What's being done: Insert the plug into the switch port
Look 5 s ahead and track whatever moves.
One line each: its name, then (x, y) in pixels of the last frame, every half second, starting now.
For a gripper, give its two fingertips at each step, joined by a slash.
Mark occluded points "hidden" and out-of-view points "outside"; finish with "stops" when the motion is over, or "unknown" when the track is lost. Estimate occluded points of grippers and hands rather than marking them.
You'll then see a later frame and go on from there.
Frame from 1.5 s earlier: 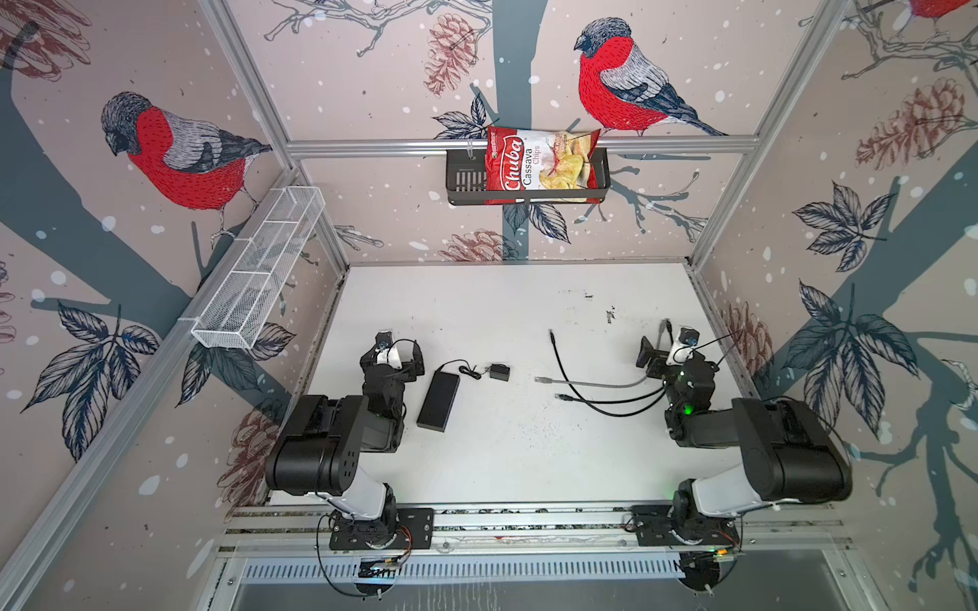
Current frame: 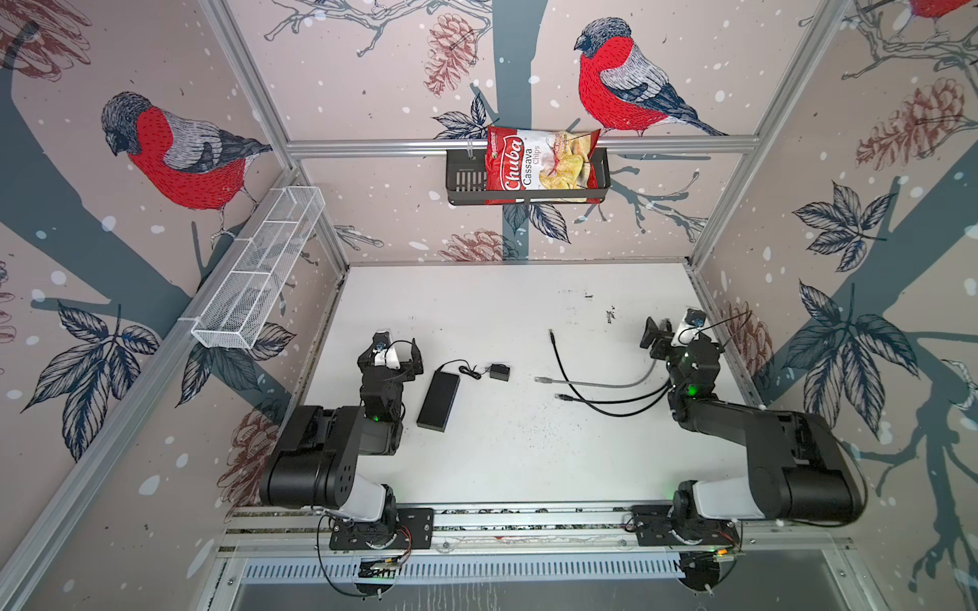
black power adapter with cord and plug: (483, 371) (483, 371) (483, 371) (483, 371) (483, 371) (484, 371) (492, 364) (506, 362) stops
robot's left gripper: (374, 345)/(411, 340) (370, 317)/(407, 307) (413, 337)/(446, 327) (429, 342)/(461, 333) (429, 340)/(461, 331) (429, 340)/(460, 331) (431, 342)/(463, 334) (438, 341)/(470, 335) (443, 332)/(473, 337) (448, 345)/(470, 351) (454, 344)/(472, 350)
robot's right gripper: (650, 320)/(688, 327) (623, 309)/(658, 316) (552, 342)/(583, 333) (509, 364)/(526, 352) (497, 364)/(507, 356) (495, 368)/(503, 362) (505, 364)/(506, 363) (531, 359)/(539, 354) (542, 353)/(553, 347) (539, 350)/(550, 344) (546, 345)/(557, 339)

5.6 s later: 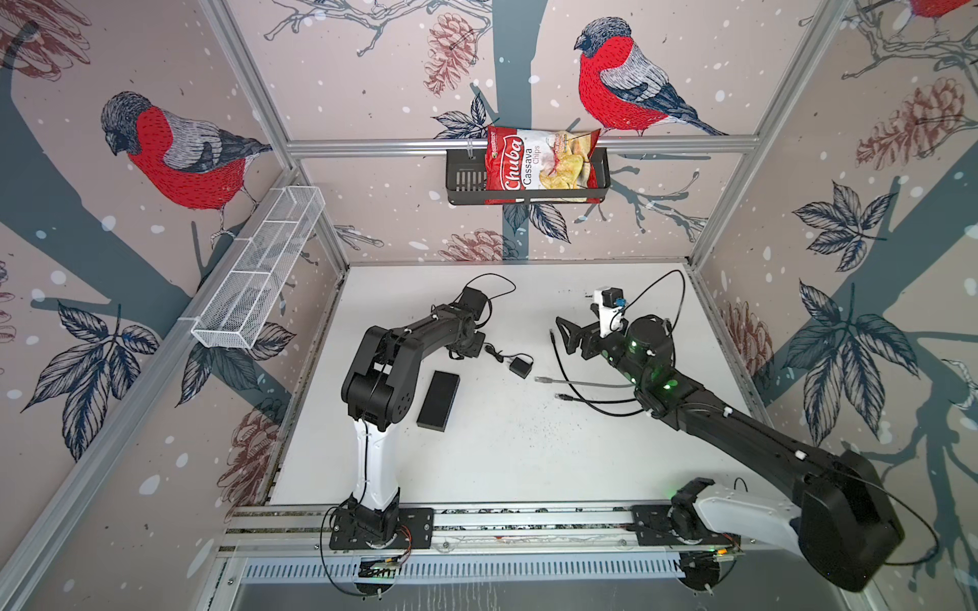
black power adapter with cord and plug: (509, 362) (508, 361) (513, 362) (528, 364) (538, 367) stops
robot's left gripper: (459, 346)/(468, 349) (464, 348)/(466, 349) (477, 347)/(479, 348) (498, 344)/(500, 345) (514, 345)/(515, 347) (519, 354)/(520, 356) (524, 352)/(525, 354) (522, 351)/(524, 354) (508, 351)/(516, 367) (515, 348)/(519, 356) (519, 353)/(520, 355)
robot's right gripper: (558, 319)/(591, 307) (556, 321)/(589, 311) (544, 327)/(575, 310) (536, 341)/(559, 314) (532, 358)/(541, 337) (531, 355)/(537, 341) (530, 352)/(532, 345) stops

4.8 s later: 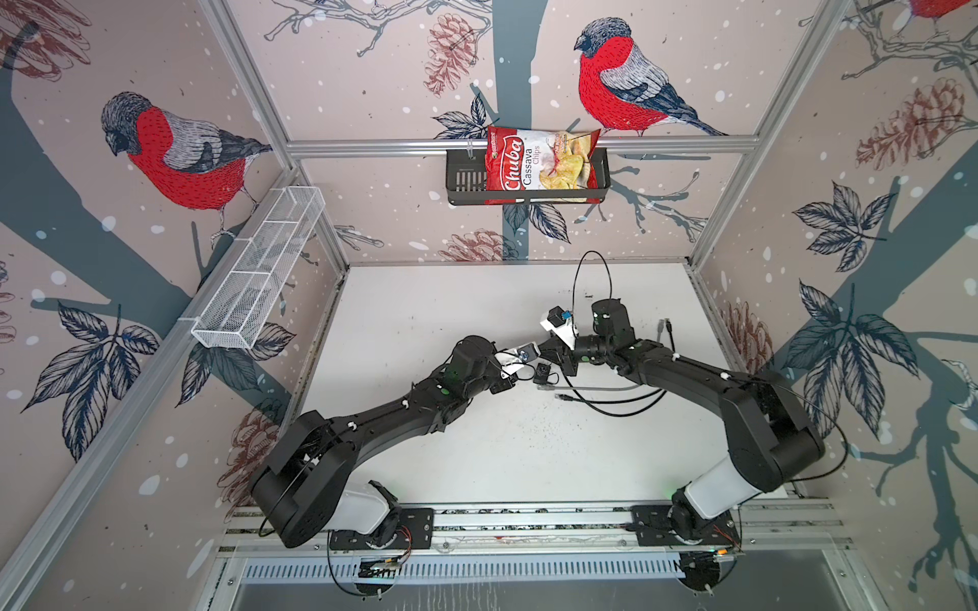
black power adapter with cord and plug: (541, 368) (541, 368) (541, 368) (541, 368) (534, 367) (525, 367) stops
robot's left gripper: (518, 351)/(520, 355) (519, 353)/(520, 355) (518, 353)/(519, 354) (518, 353)/(519, 354) (518, 353)/(518, 354) (486, 339)/(505, 358) (469, 329)/(499, 345) (470, 361)/(487, 368) (473, 365)/(483, 369) stops
robot's right gripper: (533, 352)/(533, 352) (531, 353)/(532, 350) (528, 357)/(529, 352) (526, 358)/(528, 351) (526, 357)/(528, 350) (538, 330)/(552, 315) (566, 290)/(597, 286) (568, 301)/(592, 298) (569, 305)/(589, 303) (569, 307)/(589, 304) (563, 311)/(582, 305)

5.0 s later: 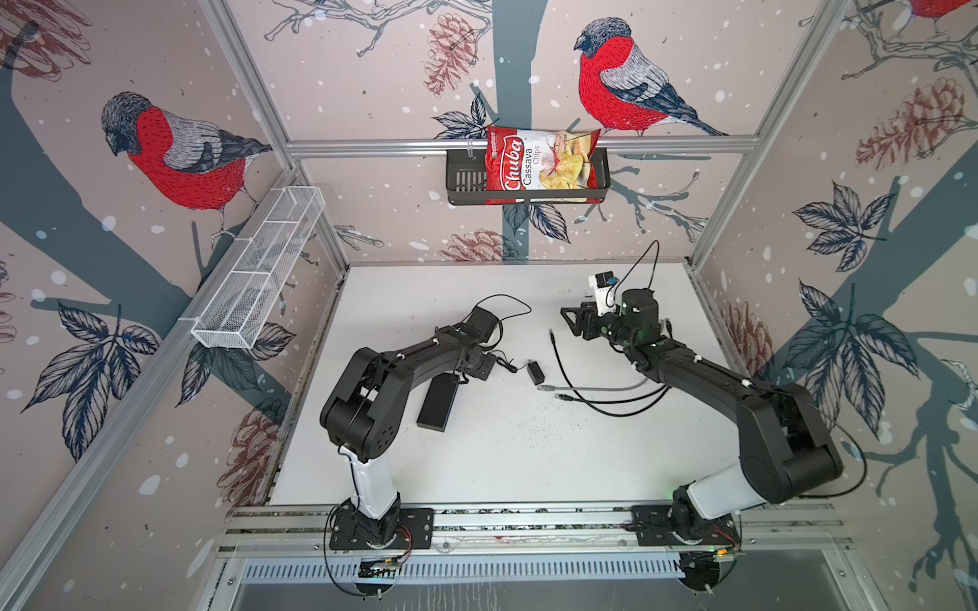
black power adapter with cord and plug: (524, 368) (546, 372) (553, 376) stops
robot's left gripper: (477, 365)/(479, 366) (505, 358)/(506, 360) (513, 352)/(514, 354) (524, 358)/(525, 361) (526, 359)/(527, 361) (525, 359)/(526, 361) (516, 348)/(523, 368) (463, 317)/(496, 335) (435, 366)/(472, 367) (418, 401)/(453, 401) (428, 398)/(454, 398)
robot's right gripper: (563, 311)/(582, 305) (552, 346)/(568, 327) (549, 362)/(556, 338) (538, 363)/(539, 348) (532, 363)/(533, 354) (531, 361)/(531, 360) (533, 360)/(533, 358) (539, 351)/(539, 350) (544, 342)/(544, 340) stops

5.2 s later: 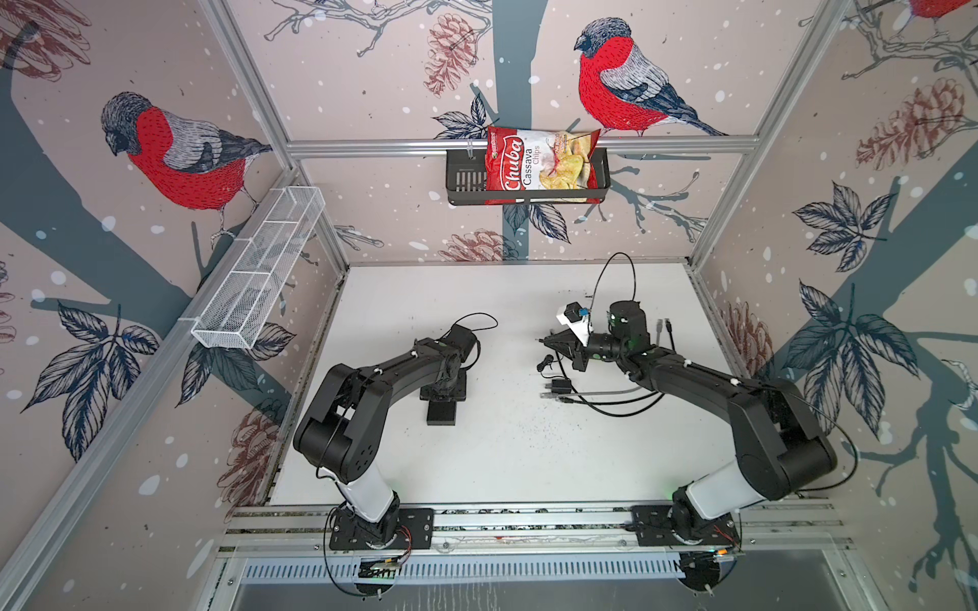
black network switch: (443, 397) (461, 386) (481, 382) (498, 374) stops
robot's left gripper: (432, 394)/(455, 395) (457, 376)/(479, 384) (476, 371)/(495, 385) (486, 360)/(505, 377) (500, 357)/(515, 380) (508, 359)/(515, 385) stops
robot's right gripper: (546, 342)/(546, 341) (549, 341)/(550, 340) (552, 341)/(553, 340) (556, 336)/(557, 335) (552, 343)/(553, 342) (550, 356)/(550, 354) (547, 371)/(548, 369) (544, 377)/(544, 376) stops

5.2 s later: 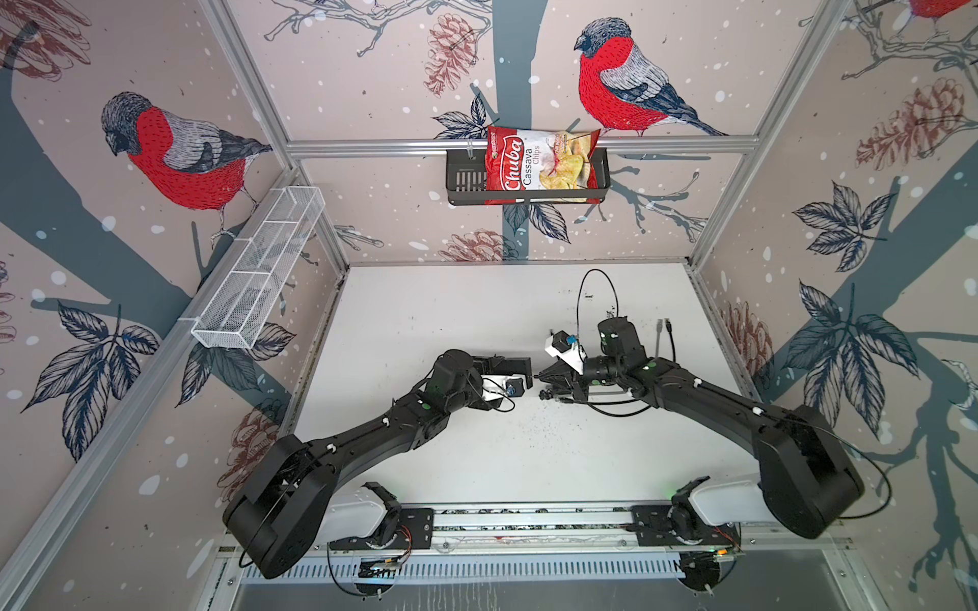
black network switch: (501, 373) (500, 373) (498, 374) (496, 374) (495, 370) (490, 369) (484, 368) stops
black power adapter with cord and plug: (556, 386) (556, 386) (555, 386) (555, 386) (554, 385) (551, 383) (548, 377) (543, 374) (539, 371) (535, 366) (530, 362)
robot's left gripper: (503, 358)/(507, 384) (503, 358)/(507, 384) (501, 360)/(505, 386) (500, 360)/(505, 386) (498, 358)/(506, 383) (490, 361)/(499, 386) (475, 352)/(489, 373) (469, 361)/(486, 378) stops
robot's right gripper: (540, 378)/(541, 376) (539, 376)/(539, 374) (534, 377)/(534, 376) (530, 377)/(530, 375) (528, 367)/(530, 360) (535, 341)/(542, 327) (556, 323)/(568, 315) (562, 347)/(575, 341) (556, 372)/(568, 365) (552, 383)/(562, 378) (541, 360)/(544, 358)

